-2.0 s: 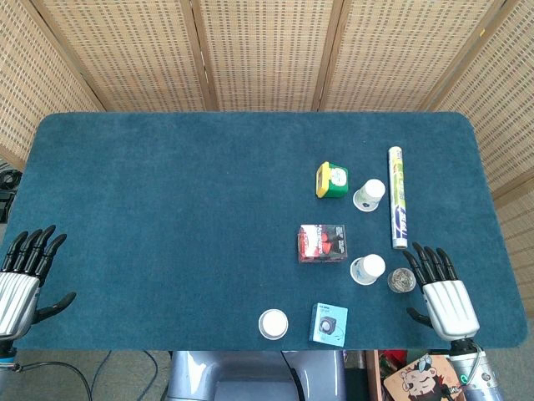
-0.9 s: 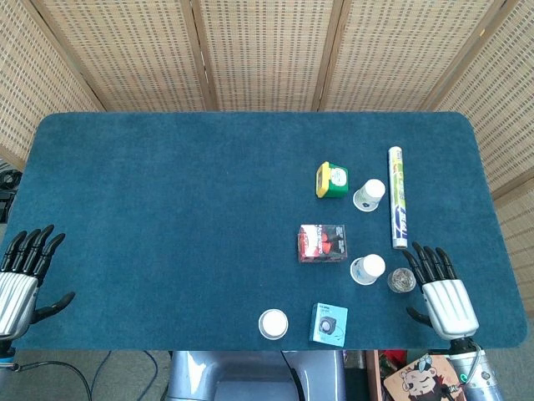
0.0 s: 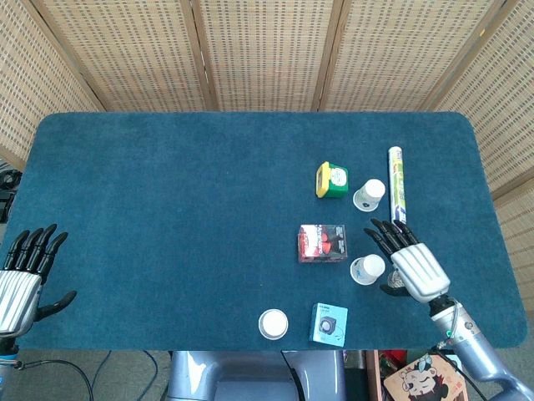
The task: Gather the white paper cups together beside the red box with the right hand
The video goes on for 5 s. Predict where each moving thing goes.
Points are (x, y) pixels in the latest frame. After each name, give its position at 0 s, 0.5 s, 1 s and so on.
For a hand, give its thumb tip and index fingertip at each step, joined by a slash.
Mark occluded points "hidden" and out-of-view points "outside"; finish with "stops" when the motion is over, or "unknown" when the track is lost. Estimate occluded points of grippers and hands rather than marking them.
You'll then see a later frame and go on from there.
right robot hand: (381, 287)/(365, 230) (347, 309)/(320, 256) (327, 324)/(295, 276) (303, 335)/(270, 291) (283, 337)/(252, 298) (278, 334)/(249, 297) (282, 333)/(254, 296) (283, 331)/(255, 294) (291, 335)/(261, 297) (288, 337)/(261, 301) (287, 338)/(261, 305)

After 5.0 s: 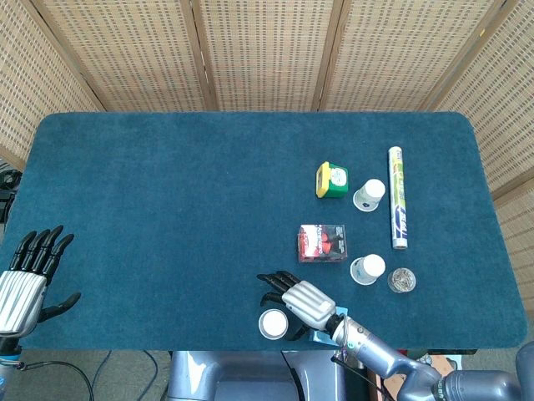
white paper cup: (273, 324) (273, 324) (274, 324) (270, 317) (286, 281) (308, 276) (322, 274) (330, 272) (338, 272) (344, 273) (345, 273)
right robot hand: (287, 338)/(261, 305) (282, 339)/(264, 312) (280, 340)/(264, 315) (277, 334)/(259, 308) (292, 299)/(277, 271) (312, 293)/(298, 264) (326, 287)/(315, 259) (336, 283)/(327, 256) (345, 283)/(336, 255) (350, 284)/(341, 255) (353, 284)/(344, 255)

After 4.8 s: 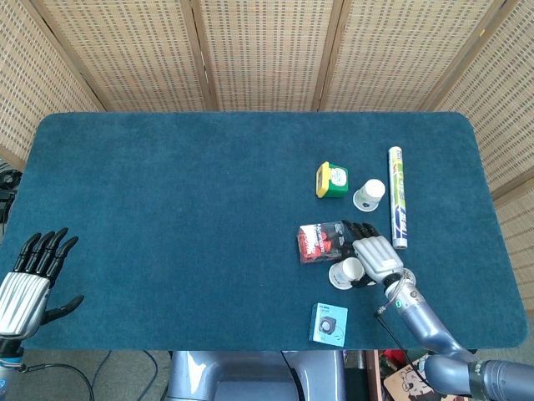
left robot hand: (83, 297)/(78, 238) (83, 297)/(77, 238) (83, 297)/(77, 238) (82, 296)/(76, 237) (84, 294)/(79, 235) (86, 293)/(83, 235) (88, 292)/(86, 234) (91, 292)/(89, 235) stops
right robot hand: (353, 284)/(344, 256) (353, 284)/(343, 255) (352, 287)/(337, 243) (348, 255)/(335, 207) (354, 224)/(346, 178) (364, 206)/(361, 164) (369, 206)/(367, 167) (374, 208)/(373, 175) (375, 209)/(373, 180) (370, 203)/(366, 174) (376, 211)/(371, 180)

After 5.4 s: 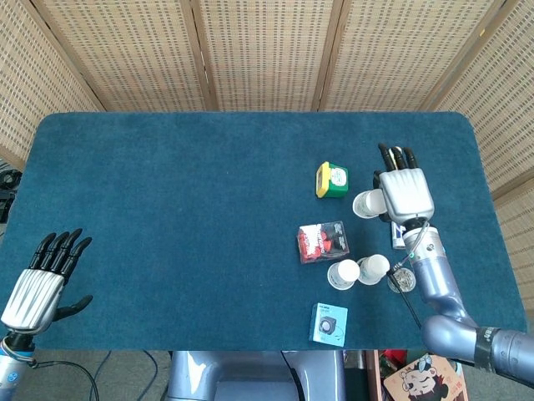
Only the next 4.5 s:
white paper cup: (371, 203) (377, 239) (378, 253) (377, 259) (376, 263) stops
right robot hand: (380, 217)/(375, 185) (389, 255)/(382, 222) (390, 267)/(383, 236) (388, 273)/(381, 241) (386, 277)/(379, 246) (386, 279)/(379, 247) (387, 279)/(376, 237) (400, 279)/(389, 226) (424, 283)/(421, 223) (432, 287)/(433, 226)

